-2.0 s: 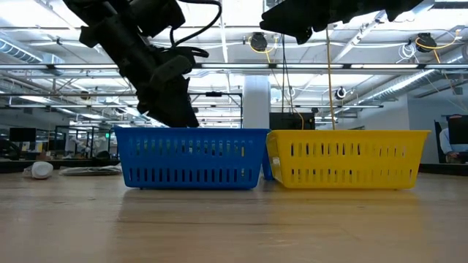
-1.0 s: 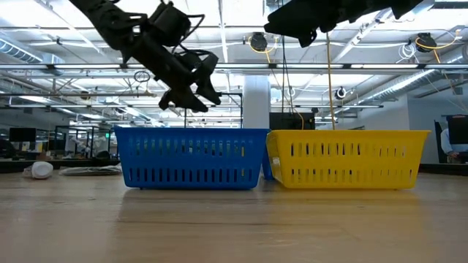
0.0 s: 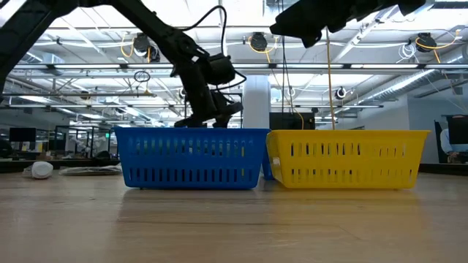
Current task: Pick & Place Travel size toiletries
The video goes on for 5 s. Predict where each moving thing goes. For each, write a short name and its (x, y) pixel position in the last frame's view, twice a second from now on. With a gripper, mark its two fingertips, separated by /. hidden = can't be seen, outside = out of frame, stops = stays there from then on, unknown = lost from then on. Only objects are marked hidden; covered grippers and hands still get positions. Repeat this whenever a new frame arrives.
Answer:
white toothpaste tube with red end: hidden hidden hidden hidden hidden hidden hidden (238, 40) (248, 8) hidden hidden
robot's left gripper: (212, 150)/(225, 147) (209, 161)/(222, 160) (210, 163)/(223, 161) (211, 167)/(224, 165) (214, 167)/(222, 166) (217, 165)/(220, 165) (234, 114)/(236, 113) (259, 23)/(260, 20) outside outside outside
robot's right gripper: (277, 20)/(273, 29) (278, 25)/(274, 33) (276, 18)/(272, 27) (275, 18)/(271, 26) (275, 18)/(272, 26) (275, 18)/(272, 26) (274, 23)/(271, 31) (269, 28)/(267, 35) (264, 11)/(263, 19) outside/(262, 1) outside

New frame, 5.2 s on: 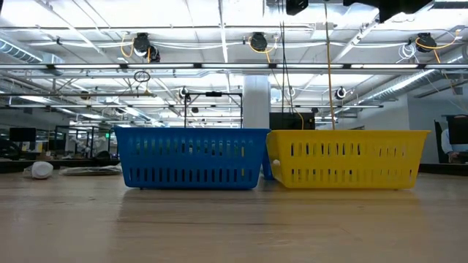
white toothpaste tube with red end: hidden hidden hidden hidden hidden (295, 31) (308, 56) (324, 86) (334, 104) hidden hidden
robot's left gripper: outside outside outside outside outside outside (213, 29)/(216, 18) (187, 48)/(191, 40) (181, 47)/(184, 39) (154, 52)/(153, 45) (93, 101)/(80, 101)
robot's right gripper: outside outside outside outside outside (313, 46)/(313, 46) (358, 82)/(358, 82) (371, 103)/(371, 103) (373, 118)/(373, 118) (364, 105)/(359, 108) (359, 97)/(352, 102)

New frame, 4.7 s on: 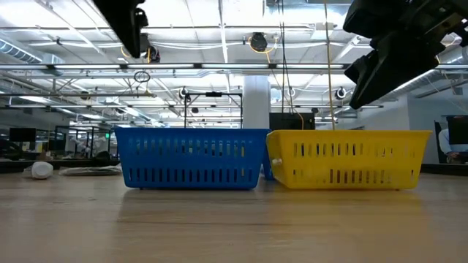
white tube with blue label: (39, 170) (39, 170) (39, 170) (38, 170) (36, 170) (33, 170) (32, 170) (30, 170) (51, 152) (77, 129) (104, 105)
robot's left gripper: (136, 60)/(130, 55) (73, 121)/(57, 124) (57, 144)/(33, 150) (50, 163)/(23, 170) (51, 170)/(23, 178) (52, 156)/(53, 158) outside/(19, 158) outside/(22, 166) outside/(21, 185) (1, 182)/(6, 183) (63, 126)/(66, 127)
robot's right gripper: (362, 101)/(355, 105) (356, 93)/(349, 98) (349, 84)/(342, 89) (349, 84)/(342, 89) (349, 84)/(342, 88) stops

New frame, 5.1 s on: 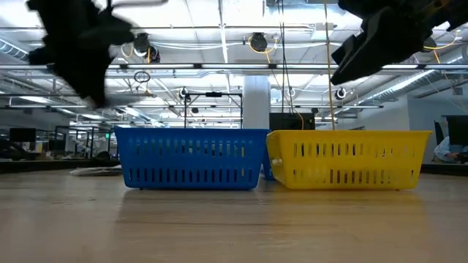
white tube with blue label: (109, 101) hidden hidden hidden hidden hidden hidden hidden hidden (311, 66) hidden
robot's left gripper: (97, 108)/(100, 107) outside outside outside outside outside outside (250, 2)/outside (237, 44)/(237, 31) (234, 53)/(236, 44) (233, 55)/(235, 46)
robot's right gripper: (344, 77)/(337, 82) (320, 35)/(313, 42) outside outside outside outside outside outside (314, 17)/(314, 17) (323, 50)/(323, 50) (327, 71)/(325, 71)

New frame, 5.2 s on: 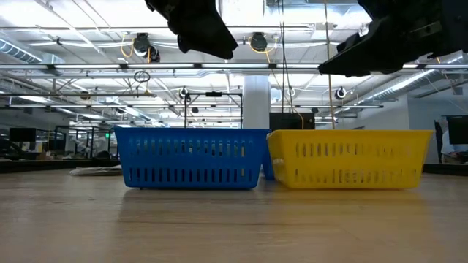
plastic-wrapped comb: (99, 171) (99, 171) (99, 171) (99, 171) (98, 171) (89, 171) (83, 172) (82, 172) (76, 172) (70, 172) (68, 172)
robot's left gripper: (233, 57)/(235, 49) (198, 87)/(204, 88) (146, 120)/(157, 121) (135, 145)/(146, 148) (122, 153)/(135, 156) (120, 171)/(133, 173) (124, 161)/(137, 162) (127, 162)/(141, 163) (122, 174)/(134, 175) (135, 172)/(135, 172) (150, 140)/(150, 140)
robot's right gripper: (327, 67)/(322, 69) (327, 55)/(317, 61) (325, 50)/(316, 57) stops

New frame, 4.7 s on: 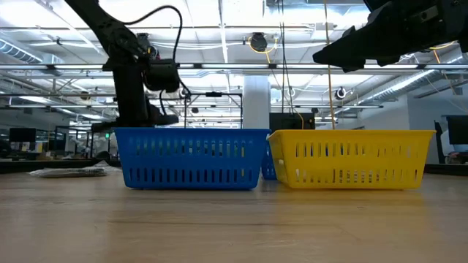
white toothpaste tube with red end: hidden (145, 109) (188, 53) (216, 33) (251, 36) (278, 45) (286, 52) (294, 52) hidden hidden hidden
robot's left gripper: (140, 162)/(141, 162) (165, 117)/(165, 117) (214, 41)/(214, 41) (244, 16)/(244, 16) (274, 19)/(274, 19) (311, 28)/(311, 28) (313, 33)/(314, 33) (308, 29)/(309, 28) (250, 32)/(251, 31) (240, 45)/(241, 44) (242, 43)/(242, 42)
robot's right gripper: (325, 51)/(316, 57) (325, 51)/(316, 57) (320, 35)/(313, 44) (315, 13)/(309, 24) (312, 27)/(307, 39) (303, 30)/(301, 41) (304, 45)/(303, 47) (306, 46)/(306, 46) (332, 62)/(332, 62) (358, 71)/(358, 71) (359, 84)/(355, 88)

